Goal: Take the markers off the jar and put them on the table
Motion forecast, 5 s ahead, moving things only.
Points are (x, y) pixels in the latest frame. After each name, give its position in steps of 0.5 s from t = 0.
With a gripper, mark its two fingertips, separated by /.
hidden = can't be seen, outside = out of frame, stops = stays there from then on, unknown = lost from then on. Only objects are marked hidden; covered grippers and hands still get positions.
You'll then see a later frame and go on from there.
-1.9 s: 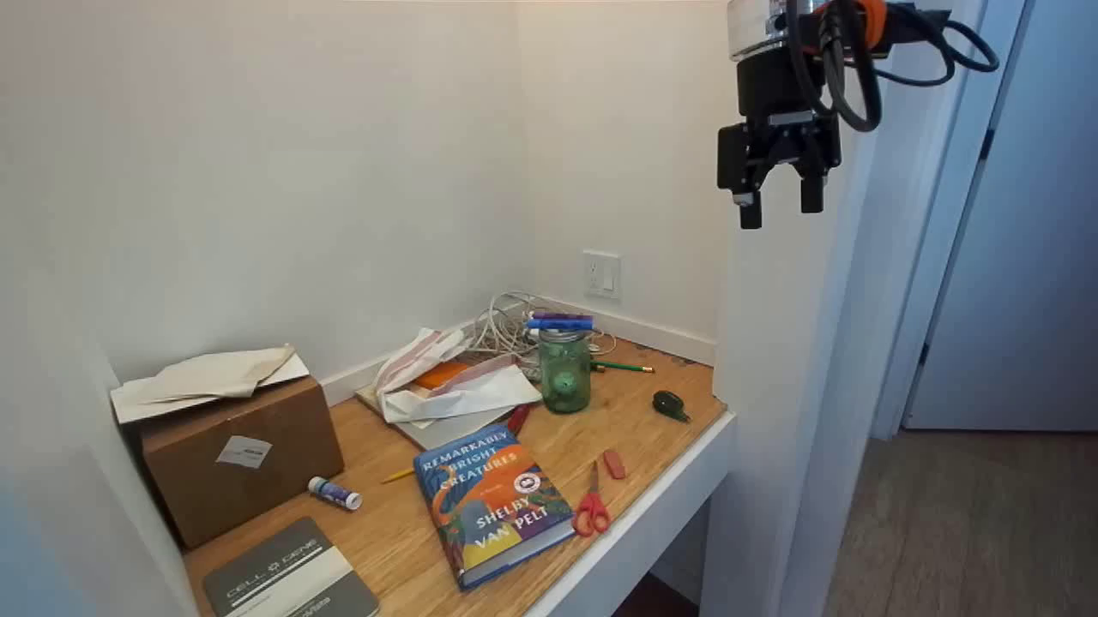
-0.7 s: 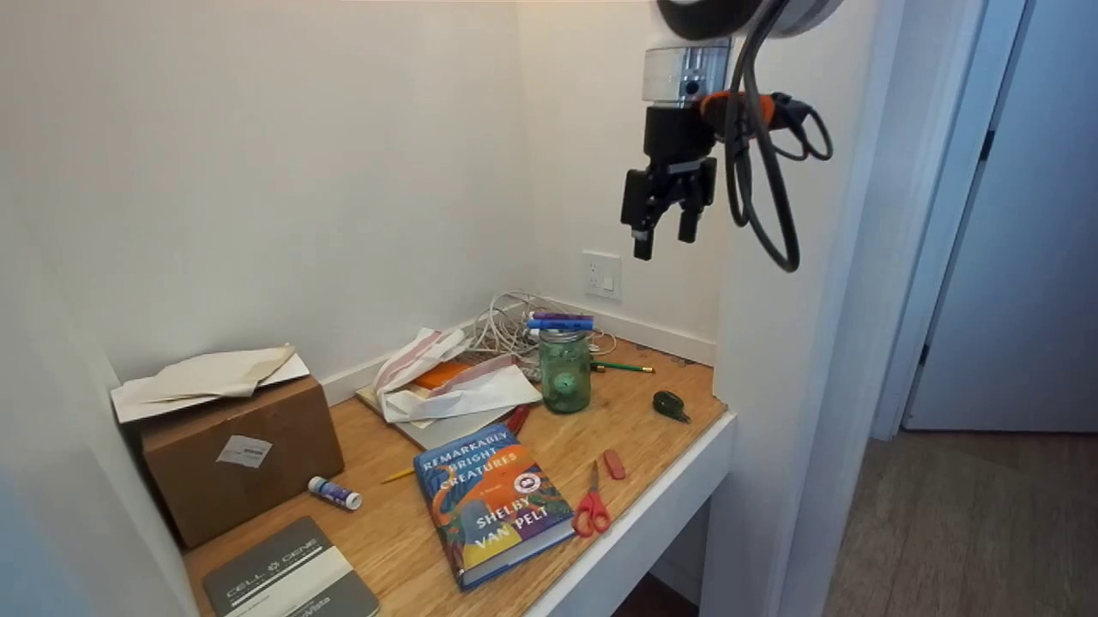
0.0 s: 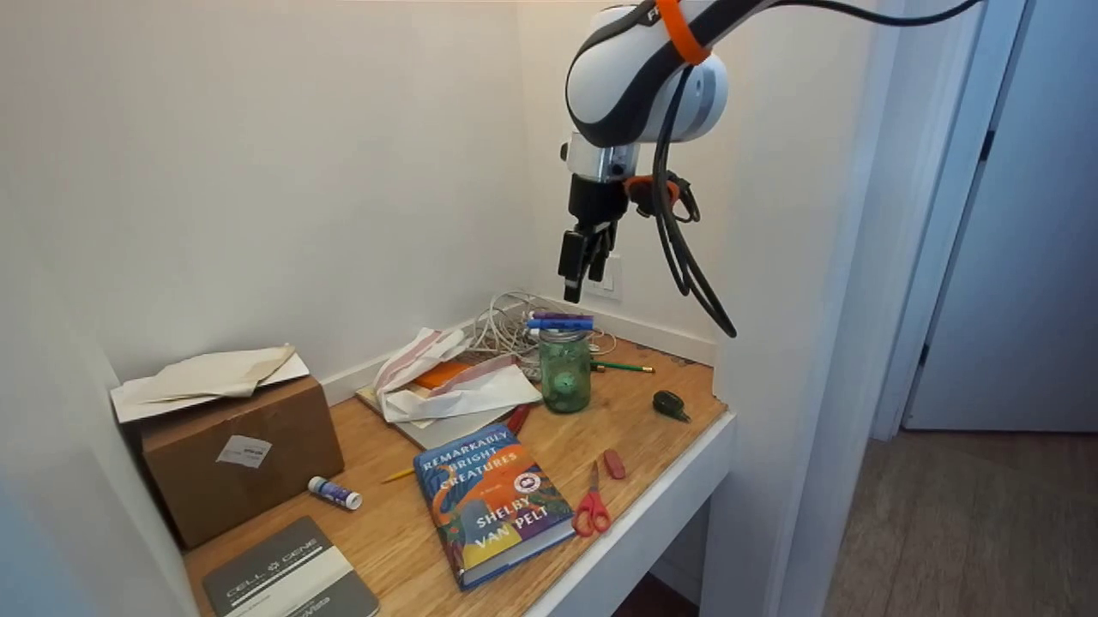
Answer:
gripper: (596, 280)/(573, 300) (581, 285)/(566, 303) (575, 290)/(564, 308) (572, 304)/(561, 322) (569, 306)/(557, 324) (569, 309)/(557, 327) (570, 311)/(557, 330) (572, 313)/(560, 331) (572, 320)/(561, 336) stops

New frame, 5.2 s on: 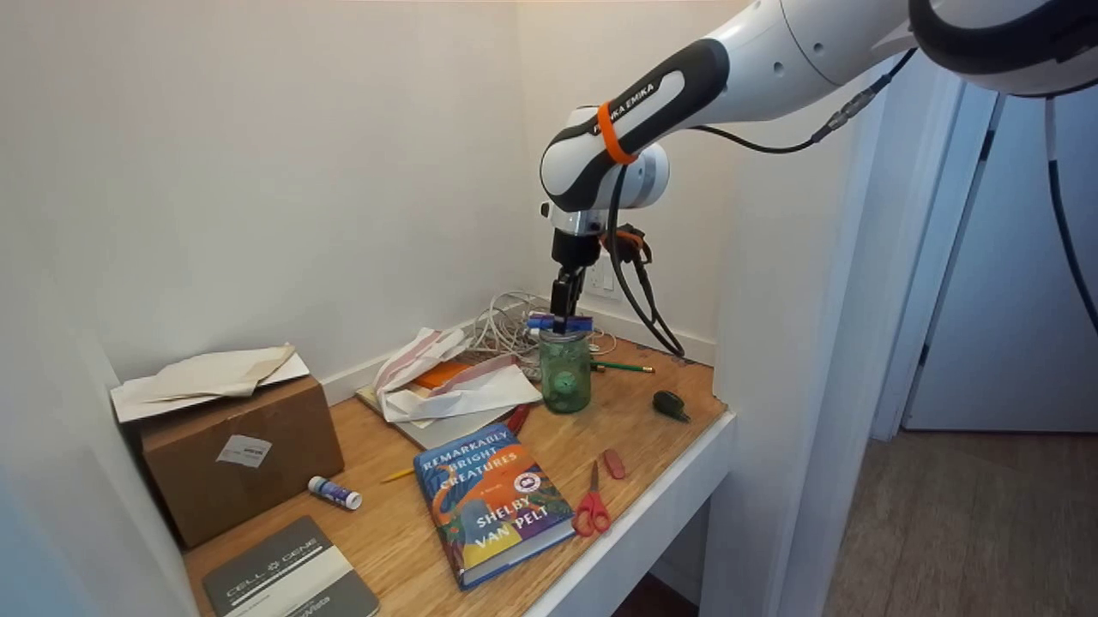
blue marker: (559, 324) (558, 325) (558, 326) (556, 317) (562, 302) (593, 333) (613, 369) (609, 390) (594, 423) (586, 440) (588, 440)
purple marker: (563, 317) (562, 318) (561, 319) (560, 312) (564, 297) (596, 327) (615, 362) (610, 383) (596, 416) (589, 434) (592, 433)
gripper: (570, 319)/(560, 333) (568, 322)/(561, 333) (567, 325)/(562, 333) (565, 319)/(560, 326) (568, 299)/(563, 306) (601, 331)/(597, 338) (626, 375)/(621, 383) (624, 379)/(619, 387) (601, 422)/(595, 432) (591, 437)/(586, 448) (595, 436)/(591, 448)

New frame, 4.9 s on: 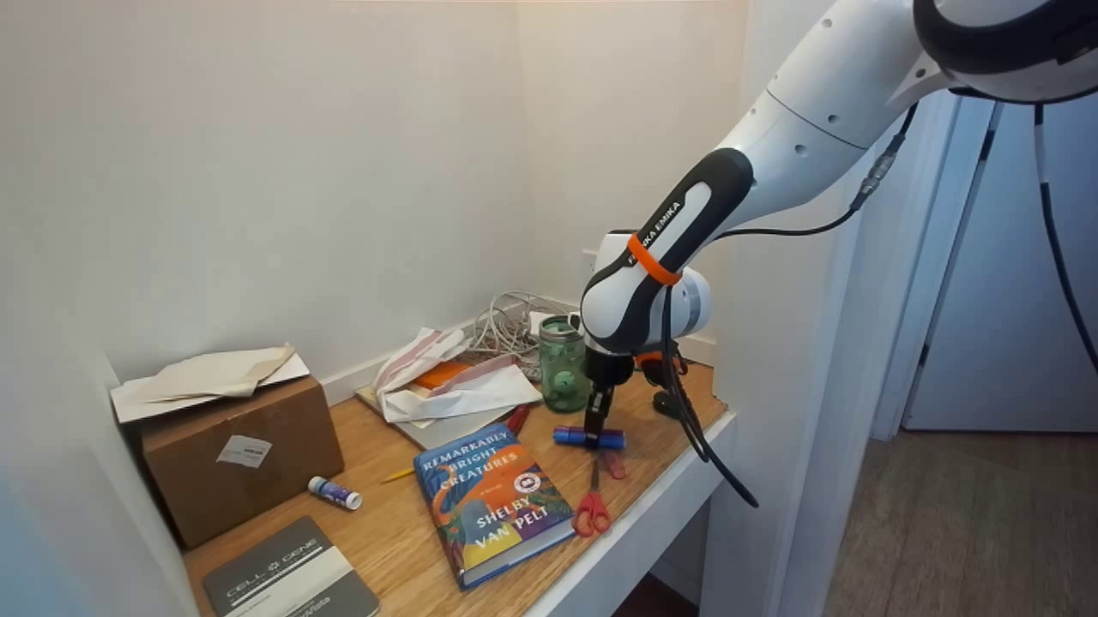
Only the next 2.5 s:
gripper: (595, 435)/(591, 447) (596, 430)/(588, 453) (596, 423)/(586, 451) (591, 399)/(584, 425) (599, 350)/(595, 372) (609, 335)/(602, 356)

